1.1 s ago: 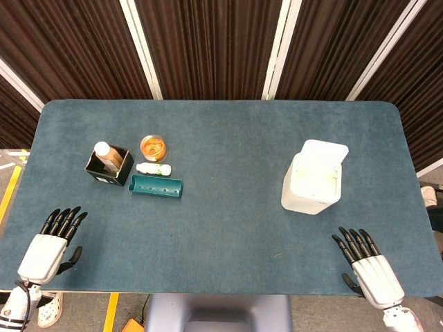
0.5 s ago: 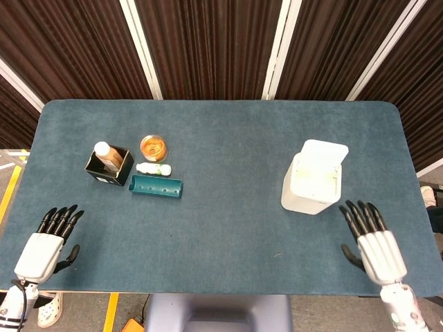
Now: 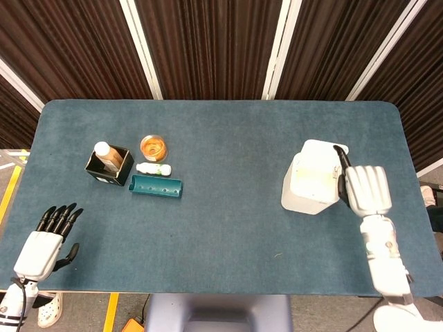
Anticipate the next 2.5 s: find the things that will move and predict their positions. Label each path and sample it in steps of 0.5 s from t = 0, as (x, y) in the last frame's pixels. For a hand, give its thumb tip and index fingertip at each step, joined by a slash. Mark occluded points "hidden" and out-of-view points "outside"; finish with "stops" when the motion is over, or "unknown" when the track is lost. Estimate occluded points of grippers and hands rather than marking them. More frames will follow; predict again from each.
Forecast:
white bin lid: (323, 155) (323, 155) (321, 156) (316, 174) stops
right hand: (341, 176)/(335, 146) (334, 149)/(332, 121) (327, 156)/(327, 134) (335, 173)/(332, 156) (330, 196)/(325, 180) (329, 198)/(326, 181)

